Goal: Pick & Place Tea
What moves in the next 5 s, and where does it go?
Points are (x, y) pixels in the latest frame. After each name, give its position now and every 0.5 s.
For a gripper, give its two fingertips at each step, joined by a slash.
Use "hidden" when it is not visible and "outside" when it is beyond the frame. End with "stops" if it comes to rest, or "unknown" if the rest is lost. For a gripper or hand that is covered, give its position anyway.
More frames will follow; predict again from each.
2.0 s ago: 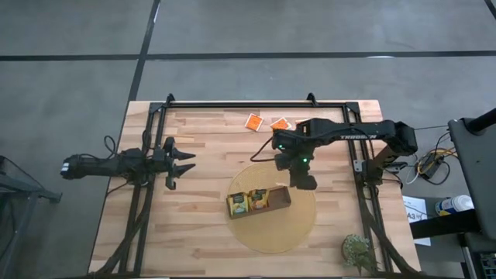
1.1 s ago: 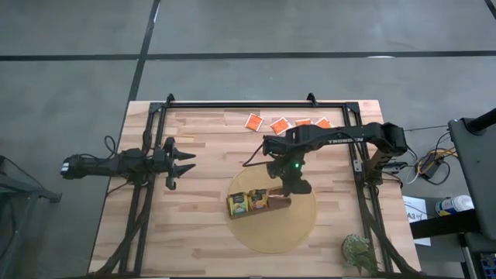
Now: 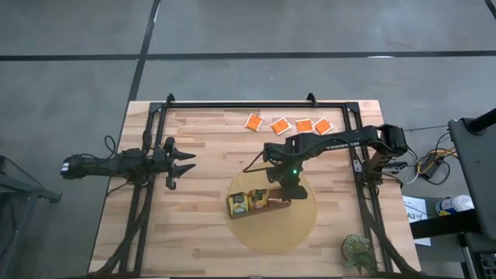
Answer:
robot's right gripper: (283, 201)/(283, 201) (283, 201)/(283, 201) (283, 200)/(283, 200) (283, 200)/(283, 200) (284, 202)/(282, 199) (283, 203)/(281, 198) (277, 211)/(276, 207) (276, 211)/(276, 211) (278, 203)/(277, 203) (276, 187)/(276, 187) (290, 160)/(290, 160)

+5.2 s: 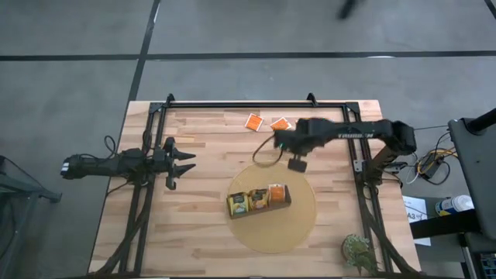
orange tea bag: hidden (323, 126) (323, 126) (323, 126) (326, 129) (326, 133) (312, 144) (291, 166) (277, 184) (276, 189) hidden
robot's right gripper: (297, 148)/(297, 148) (315, 135)/(316, 134) (312, 134)/(317, 127) (315, 134)/(321, 128) (319, 137)/(320, 135) (324, 139)/(324, 139) (309, 155)/(309, 155) (285, 184)/(285, 184) (282, 192)/(282, 192) (281, 198)/(281, 198) (282, 198)/(282, 198)

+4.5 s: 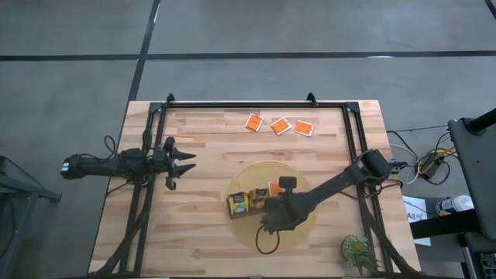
orange tea bag: (276, 189) hidden hidden hidden hidden (279, 202) (280, 202) (281, 202) hidden (282, 201) (282, 201)
robot's right gripper: (281, 198)/(281, 198) (282, 198)/(282, 198) (282, 200)/(282, 195) (281, 196)/(281, 187) (279, 194)/(278, 185) (282, 201)/(282, 197) (282, 199)/(282, 199) (284, 191)/(284, 191) (286, 196)/(286, 196) (286, 196)/(286, 195) (289, 196)/(287, 188)

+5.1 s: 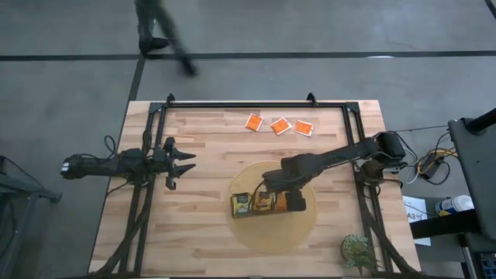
orange tea bag: (304, 128) (304, 128) (304, 128) (304, 128) (304, 127) (306, 125) (301, 133) (293, 148) (286, 163) (284, 179) (283, 192)
robot's right gripper: (290, 194)/(288, 185) (294, 160)/(295, 151) (307, 145)/(308, 137) (309, 137)/(311, 130) (306, 135)/(309, 129) (308, 135)/(308, 134) (304, 138)/(304, 138) (298, 145)/(298, 145) (294, 161)/(294, 161) (295, 178)/(295, 178) (289, 187)/(289, 187)

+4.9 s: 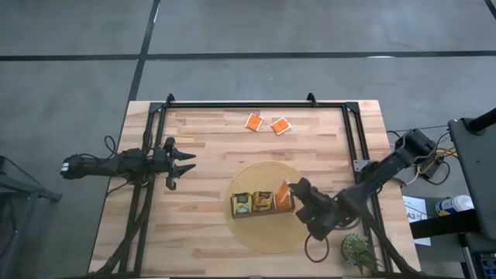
orange tea bag: (283, 191) (283, 193) (283, 194) (283, 196) (282, 199) (282, 199) (281, 200) (280, 200) (279, 202) stops
robot's right gripper: (290, 186)/(290, 186) (289, 192)/(289, 192) (292, 191)/(292, 191) (294, 190)/(292, 189) (292, 190)/(290, 182) (286, 193)/(285, 185) (284, 198)/(282, 190) (283, 200)/(281, 192) (280, 199)/(279, 195) (281, 199)/(281, 199) (282, 203)/(282, 203)

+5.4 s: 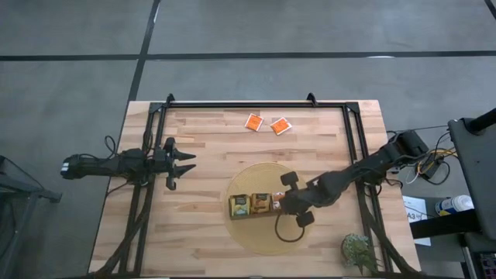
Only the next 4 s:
orange tea bag: (279, 200) (278, 192) (277, 190) (277, 190) hidden hidden (277, 187) stops
orange tea bag: (280, 204) (279, 196) (280, 197) (280, 195) (279, 192) stops
robot's right gripper: (283, 202)/(283, 202) (280, 188)/(280, 187) (283, 200)/(283, 200) (282, 193)/(282, 193) (282, 193)/(281, 191) (281, 187)/(278, 178) (279, 155)/(280, 145) (286, 123)/(293, 116) (286, 117)/(293, 111)

